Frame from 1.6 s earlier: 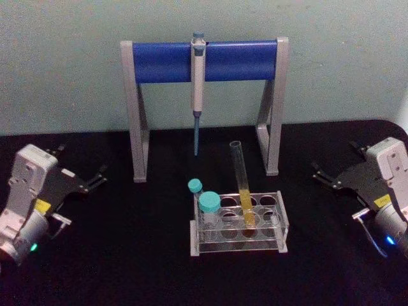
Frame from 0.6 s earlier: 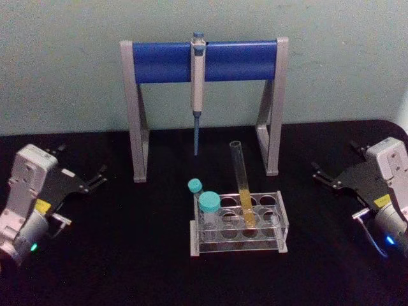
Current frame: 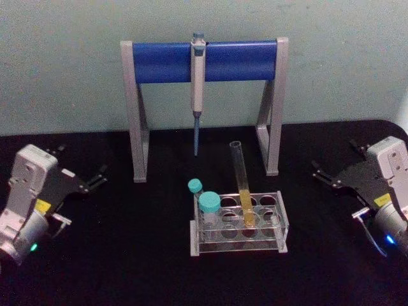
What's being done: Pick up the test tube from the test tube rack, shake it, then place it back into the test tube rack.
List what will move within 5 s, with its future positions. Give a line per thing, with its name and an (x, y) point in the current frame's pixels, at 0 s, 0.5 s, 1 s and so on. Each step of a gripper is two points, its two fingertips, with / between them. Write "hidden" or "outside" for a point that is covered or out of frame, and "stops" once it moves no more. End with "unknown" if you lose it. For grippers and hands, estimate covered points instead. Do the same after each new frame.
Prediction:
robot's right gripper: (317, 163)/(352, 143) (311, 154)/(347, 134) (277, 159)/(309, 132) (242, 174)/(269, 144) (231, 173)/(257, 147) (226, 174)/(251, 148) (225, 174)/(251, 149) (226, 172)/(249, 149) (232, 166)/(243, 155) (235, 164)/(242, 158) (235, 164)/(242, 158)

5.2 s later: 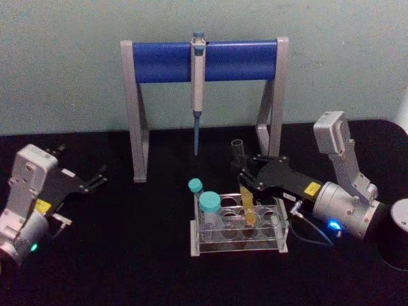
glass test tube with yellow liquid: (244, 182) (252, 160) (266, 140) (277, 129) (266, 134) (254, 146) (263, 138) (271, 130) (258, 140) (288, 154) (286, 132)
robot's right gripper: (236, 163)/(242, 157) (241, 147)/(248, 141) (267, 115)/(274, 109) (279, 110)/(287, 105) (259, 111)/(267, 105) (253, 132)/(259, 125) (297, 135)/(305, 129) (288, 108)/(296, 102) (255, 115)/(262, 109) (282, 132)/(289, 126) (282, 113)/(290, 107)

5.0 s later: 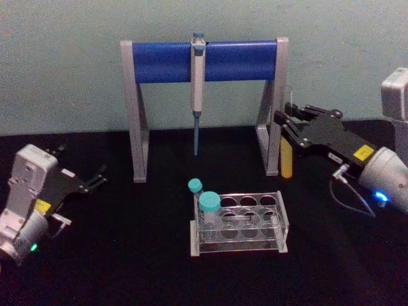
glass test tube with yellow liquid: (286, 132) (276, 147) (267, 157) (264, 150) (260, 143) (265, 150) (259, 153) (254, 158) (251, 166) (249, 172) (247, 177)
robot's right gripper: (282, 113)/(290, 107) (250, 113)/(257, 106) (271, 138)/(277, 131) (285, 119)/(292, 112) (258, 109)/(265, 102) (263, 128)/(269, 121) (258, 132)/(264, 125) (252, 137)/(258, 130) (250, 141)/(256, 135) (244, 152)/(249, 146) (242, 156)/(247, 150)

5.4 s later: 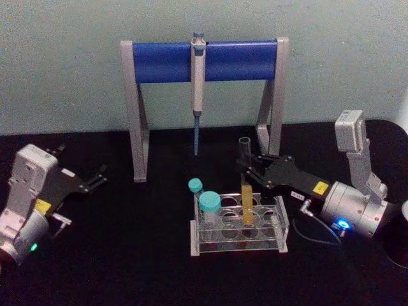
robot's right gripper: (241, 161)/(246, 155) (240, 163)/(246, 158) (241, 164)/(246, 159) (241, 165)/(246, 159) (241, 165)/(247, 159) (234, 170)/(250, 154) (231, 174)/(254, 150) (234, 167)/(258, 141) (279, 119)/(315, 101) (295, 149)/(332, 139) (293, 167)/(327, 158)

